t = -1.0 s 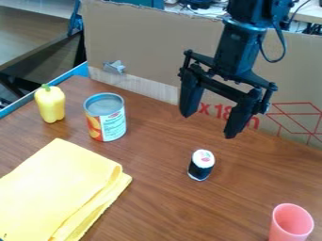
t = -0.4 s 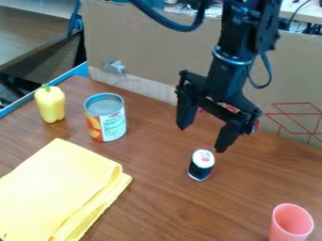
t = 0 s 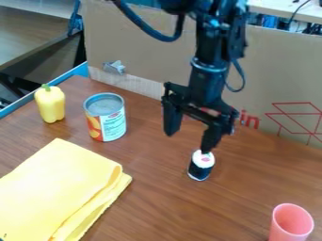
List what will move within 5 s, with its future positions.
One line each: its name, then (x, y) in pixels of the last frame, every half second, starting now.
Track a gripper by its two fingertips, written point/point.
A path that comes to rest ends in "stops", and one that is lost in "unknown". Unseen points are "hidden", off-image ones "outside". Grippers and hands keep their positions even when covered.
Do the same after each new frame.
black and white sushi roll: (201, 165) (200, 164) (199, 163) (198, 161) (197, 158) (212, 156) (232, 175) (258, 225) hidden hidden hidden
black robot gripper: (169, 135)/(204, 152) (171, 145)/(205, 163) (173, 156)/(206, 173) (175, 160)/(205, 175) (178, 161)/(204, 174) (193, 159)/(219, 173) (211, 177)/(240, 190) (234, 225)/(269, 232) outside outside outside

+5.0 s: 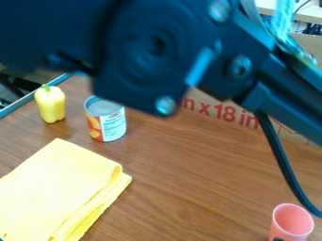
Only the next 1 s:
black robot gripper: outside (216, 223)/(277, 239) (145, 154)/(197, 176)

